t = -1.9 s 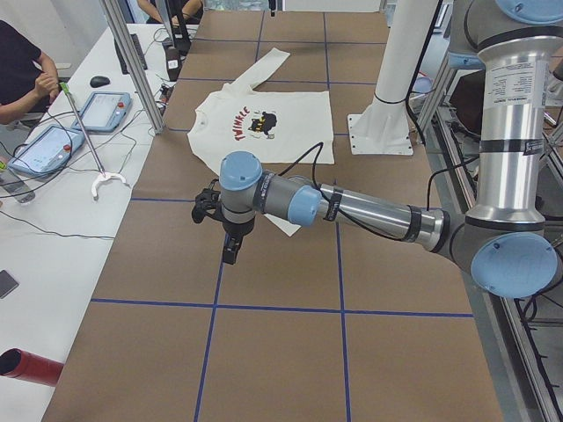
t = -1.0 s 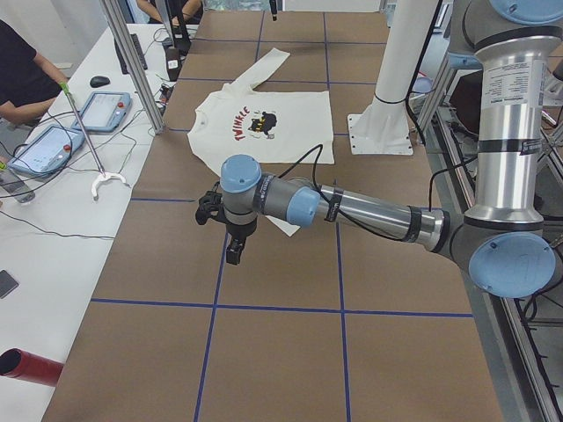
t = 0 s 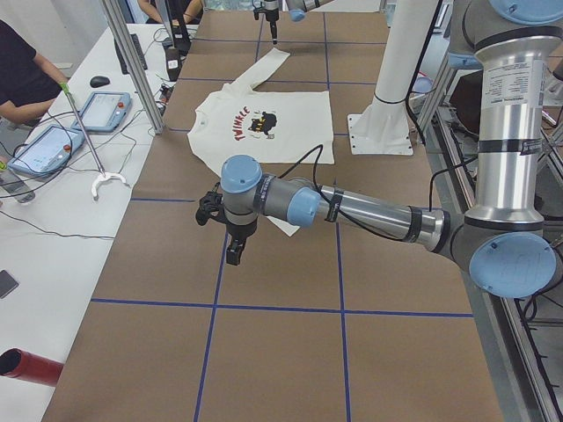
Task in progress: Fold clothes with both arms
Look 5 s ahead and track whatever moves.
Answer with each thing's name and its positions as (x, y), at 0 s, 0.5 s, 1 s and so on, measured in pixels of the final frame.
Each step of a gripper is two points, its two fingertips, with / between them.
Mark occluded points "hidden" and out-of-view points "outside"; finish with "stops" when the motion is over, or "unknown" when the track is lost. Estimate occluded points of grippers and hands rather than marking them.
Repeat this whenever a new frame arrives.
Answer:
robot's left gripper: (236, 262)/(247, 235) (236, 261)/(247, 235) (236, 261)/(247, 234) (236, 262)/(247, 235) (235, 261)/(247, 234) (235, 260)/(246, 233) (234, 259)/(245, 233) (234, 258)/(245, 232) (234, 251)/(247, 226) (254, 233)/(260, 209) (279, 231)/(278, 212)
robot's right gripper: (276, 45)/(275, 39) (275, 50)/(274, 44) (275, 51)/(275, 49) (273, 50)/(273, 50) (269, 49)/(269, 49) (261, 66)/(261, 66) (260, 107)/(260, 107) (258, 143)/(258, 143) (260, 156)/(262, 153) (254, 132)/(261, 126) (257, 83)/(264, 80)

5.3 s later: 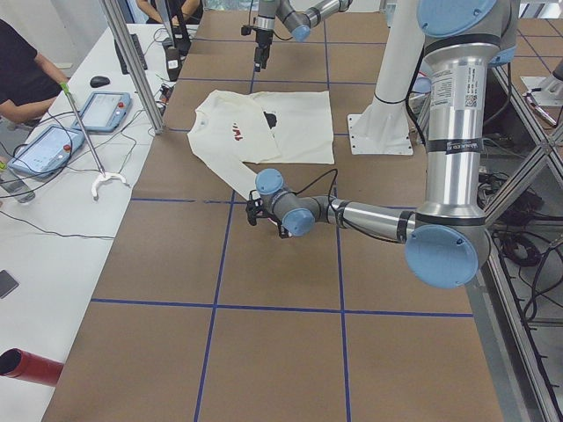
robot's left gripper: (286, 235)/(284, 221) (288, 236)/(287, 223) (288, 236)/(287, 226) (288, 237)/(287, 228) (288, 237)/(287, 228) (289, 237)/(288, 229) (289, 233)/(289, 233) (293, 222)/(293, 222) (289, 165)/(289, 165) (251, 96)/(251, 96) (243, 72)/(243, 72)
robot's right gripper: (258, 73)/(263, 70) (258, 73)/(263, 70) (258, 73)/(263, 70) (258, 73)/(263, 70) (258, 73)/(263, 70) (258, 73)/(263, 70) (258, 73)/(263, 70) (257, 71)/(263, 68) (256, 62)/(261, 59) (257, 48)/(262, 45) (259, 40)/(264, 38)

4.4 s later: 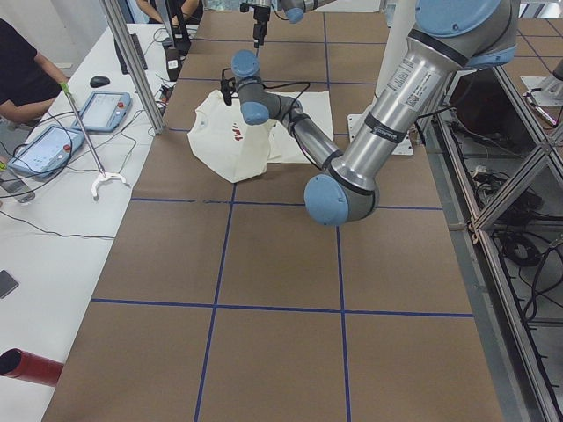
robot's left gripper: (258, 108)/(258, 108) (242, 73)/(242, 73) (250, 74)/(250, 73) (254, 75)/(252, 64) (262, 101)/(260, 87) (259, 115)/(257, 100) (253, 110)/(253, 95) (253, 110)/(252, 95) (253, 111)/(252, 97) (253, 111)/(252, 97) (269, 114)/(266, 100)
robot's right gripper: (257, 50)/(261, 47) (259, 41)/(264, 39) (260, 39)/(264, 37) (261, 43)/(266, 41) (281, 75)/(288, 72) (308, 92)/(316, 89) (318, 92)/(326, 87) (324, 95)/(331, 90) (326, 95)/(330, 92) (329, 94)/(329, 94) (332, 93)/(332, 93)

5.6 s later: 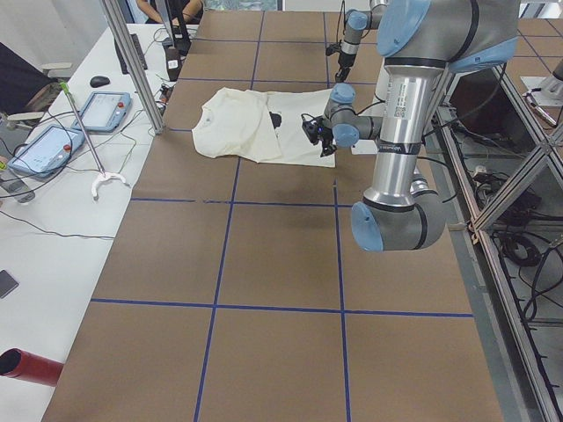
robot's left gripper: (320, 154)/(314, 143) (334, 166)/(327, 157) (341, 166)/(335, 158) (343, 167)/(338, 160) (340, 167)/(335, 160) (336, 166)/(332, 159) (335, 165)/(332, 159) (330, 157)/(330, 156) (333, 148)/(333, 148) (338, 141)/(338, 140) (318, 129)/(317, 129)
robot's right gripper: (338, 91)/(338, 91) (337, 90)/(337, 90) (337, 90)/(337, 90) (337, 90)/(337, 90) (337, 90)/(337, 90) (337, 90)/(337, 90) (337, 90)/(337, 90) (337, 90)/(337, 90) (337, 87)/(337, 87) (336, 84)/(336, 84) (316, 82)/(316, 82)

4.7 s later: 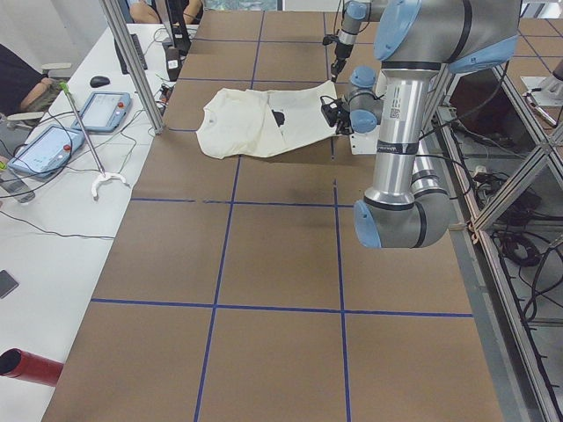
cream long-sleeved shirt: (266, 120) (258, 122) (250, 123) (243, 124) (240, 124) stops
robot's left gripper: (336, 133)/(336, 133) (305, 130)/(304, 129) (266, 132)/(266, 131) (235, 142)/(235, 141) (221, 151)/(221, 151) (219, 152)/(219, 152) (219, 155)/(219, 154) (219, 157)/(219, 154) (226, 149)/(225, 143) (232, 147)/(230, 139) (232, 147)/(230, 139)
robot's right gripper: (332, 83)/(333, 83) (306, 82)/(306, 82) (271, 78)/(271, 78) (245, 79)/(245, 79) (238, 83)/(238, 83) (235, 84)/(235, 84) (234, 85)/(234, 85) (232, 86)/(233, 85) (241, 81)/(244, 78) (268, 87)/(275, 83) (274, 92)/(281, 88)

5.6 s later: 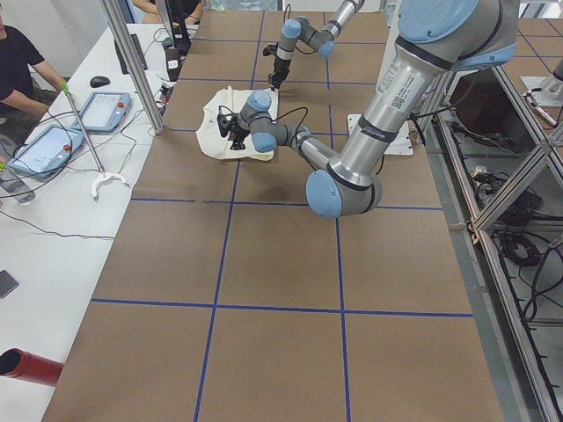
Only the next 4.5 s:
cream long-sleeved shirt: (238, 124) (244, 121) (250, 117) (266, 112) (282, 107) (289, 105) (289, 105) (288, 107) (281, 119) (278, 125)
robot's left gripper: (232, 149)/(230, 141) (232, 150)/(230, 142) (238, 144)/(236, 135) (263, 124)/(261, 113) (283, 131)/(277, 118) (293, 142)/(286, 130) (288, 144)/(282, 134) (283, 142)/(281, 139) (261, 150)/(261, 149) (211, 152)/(210, 152)
robot's right gripper: (273, 91)/(278, 89) (274, 90)/(274, 90) (297, 78)/(297, 78) (345, 82)/(346, 81) (333, 81)/(340, 75) (294, 74)/(306, 70) (288, 73)/(300, 70) (286, 73)/(298, 70) (286, 73)/(298, 70) (283, 75)/(294, 73)

